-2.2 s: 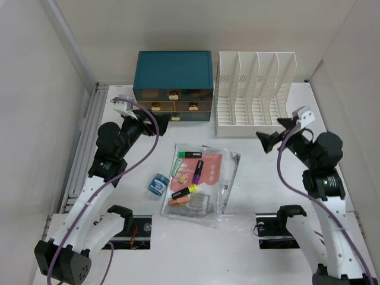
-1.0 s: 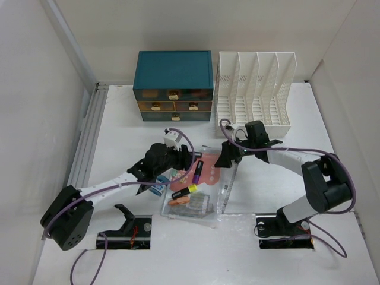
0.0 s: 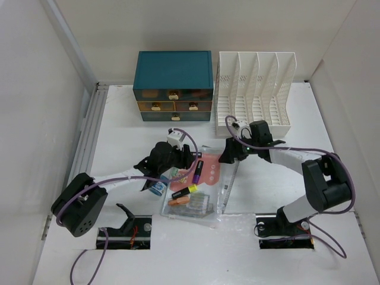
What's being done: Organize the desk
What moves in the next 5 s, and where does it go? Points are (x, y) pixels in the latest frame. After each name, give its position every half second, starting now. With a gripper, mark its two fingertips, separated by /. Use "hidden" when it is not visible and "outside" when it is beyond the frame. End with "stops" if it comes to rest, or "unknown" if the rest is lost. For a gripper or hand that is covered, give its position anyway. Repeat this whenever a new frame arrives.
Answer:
clear document pouch with red leaflet: (195, 184) (194, 185) (189, 186) (205, 159) (213, 137) (231, 110) (248, 85) (263, 74) (267, 72) (265, 69) (258, 71)
purple-capped black highlighter: (198, 172) (197, 172) (193, 176) hidden (185, 166) (186, 168) stops
yellow-capped black highlighter: (184, 192) (183, 192) (177, 195) (186, 170) (173, 166) stops
small orange highlighter: (179, 201) (178, 201) (172, 204) (183, 176) (174, 180) stops
small tan eraser: (182, 178) (182, 179) (177, 181) hidden (179, 162) stops
robot's left gripper: (187, 154)/(194, 156) (192, 159)/(197, 161) (194, 160)/(199, 162) (194, 150)/(203, 153) (192, 149)/(200, 153) (191, 149)/(200, 153) (191, 147)/(202, 152) (190, 144)/(203, 150) stops
robot's right gripper: (218, 160)/(227, 156) (212, 163)/(219, 160) (214, 166)/(214, 166) (225, 141)/(225, 141) (231, 124)/(231, 124) (247, 98)/(247, 98) (272, 81)/(272, 81) (287, 71)/(287, 71) (292, 69)/(292, 69) (287, 66)/(287, 66) (270, 71)/(270, 71)

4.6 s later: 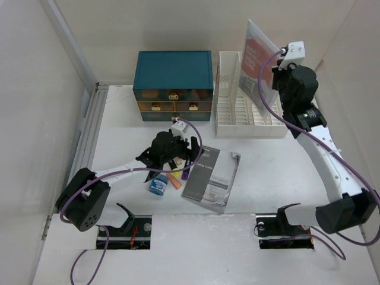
clear document pouch with red leaflet: (261, 70) (257, 71) (257, 72) (255, 74) (253, 75) (252, 76) (249, 77) (248, 82) stops
robot's left gripper: (190, 143)/(203, 149) (189, 144)/(203, 150) (189, 144)/(203, 150) (189, 144)/(203, 150) (189, 144)/(203, 151) (188, 146)/(202, 152) (188, 146)/(202, 152) (188, 148)/(201, 154) (188, 150)/(201, 156) (196, 158)/(205, 164) (196, 159)/(205, 165)
robot's right gripper: (280, 67)/(280, 67) (270, 70)/(270, 70) (269, 73)/(269, 73) (263, 76)/(263, 76) (257, 78)/(257, 78) (254, 78)/(254, 78) (251, 77)/(251, 77) (250, 91)/(250, 91) (243, 99)/(263, 91) (223, 150)/(232, 139) (226, 157)/(237, 151)

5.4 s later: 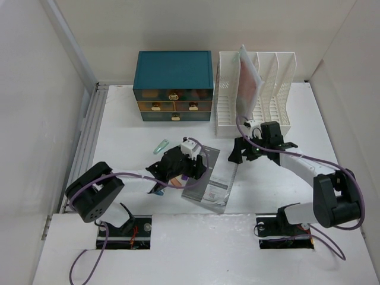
clear document pouch with red leaflet: (248, 85) (253, 85) (257, 85) stops
grey setup guide booklet: (211, 179) (211, 179) (211, 179) (207, 181) (208, 180) (221, 168) (235, 135) (270, 85) (311, 66) (314, 73) (292, 79)
robot's left gripper: (197, 162)/(206, 167) (201, 162)/(208, 166) (203, 163)/(208, 167) (208, 163)/(211, 166) (210, 162)/(214, 165) (207, 150)/(217, 157) (196, 138)/(207, 146) (191, 144)/(203, 152) stops
robot's right gripper: (228, 159)/(241, 155) (229, 162)/(242, 159) (225, 162)/(236, 159) (222, 164)/(229, 162) (227, 161)/(229, 161) (236, 147)/(238, 145) (247, 122)/(249, 120) (282, 75)/(286, 73) (341, 50)/(347, 50) (314, 63)/(318, 62) (291, 61)/(295, 60)

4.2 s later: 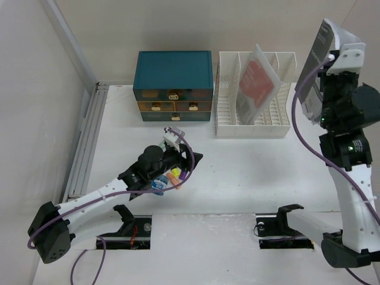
clear document pouch with red leaflet: (257, 85) (257, 85) (256, 85) (255, 85) (253, 85) (246, 85) (247, 85) (249, 85) (249, 85) stops
grey setup guide booklet: (327, 70) (305, 76) (283, 81) (271, 83) (271, 83) (268, 86) (268, 86) (267, 87) (265, 92) (265, 94) (269, 96)
robot's right gripper: (337, 57)/(343, 56) (302, 62)/(306, 62) (284, 62)/(287, 62) (275, 68)/(279, 68) (271, 71)/(275, 71) (260, 77)/(263, 77) (261, 78)/(264, 78) (261, 77)/(264, 78) (261, 85)/(264, 85) (257, 89)/(267, 87) (260, 92)/(281, 89)

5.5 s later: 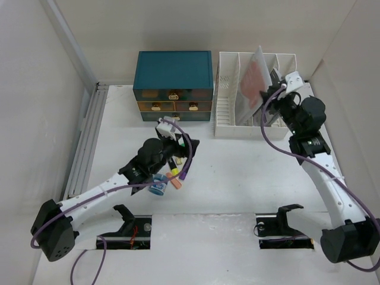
wide transparent drawer with gold handle: (173, 90) (173, 90) (173, 90) (173, 90) (173, 90) (173, 90) (173, 90) (173, 97) (172, 102) stops
robot's left gripper: (181, 134)/(198, 140) (162, 88)/(178, 86) (166, 98)/(178, 98) (166, 107)/(178, 107) (167, 101)/(180, 101) (167, 99)/(180, 98) (170, 97)/(177, 96) (170, 107)/(178, 107) (169, 116)/(177, 115) (166, 120)/(188, 118) (121, 119)/(146, 113)
robot's right gripper: (260, 90)/(268, 86) (231, 107)/(240, 98) (228, 117)/(237, 104) (227, 117)/(236, 106) (227, 117)/(237, 106) (227, 116)/(237, 106) (227, 116)/(237, 106) (227, 116)/(237, 106) (227, 116)/(237, 106) (226, 121)/(235, 109) (190, 163)/(190, 142)

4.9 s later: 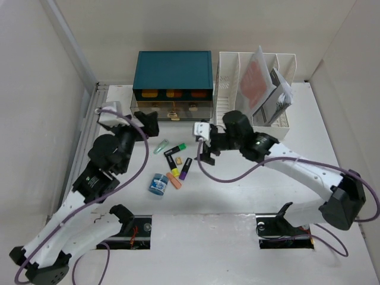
robot's left gripper: (132, 115)/(157, 112) (108, 128)/(133, 117) (99, 130)/(122, 118) stops
robot's right gripper: (194, 157)/(196, 136) (173, 178)/(173, 157) (162, 177)/(167, 160) (153, 189)/(161, 170) (152, 185)/(161, 167) (153, 191)/(159, 172) (154, 195)/(155, 175) (154, 195)/(155, 175) (155, 194)/(156, 174) (158, 194)/(158, 174) (161, 195)/(161, 176)

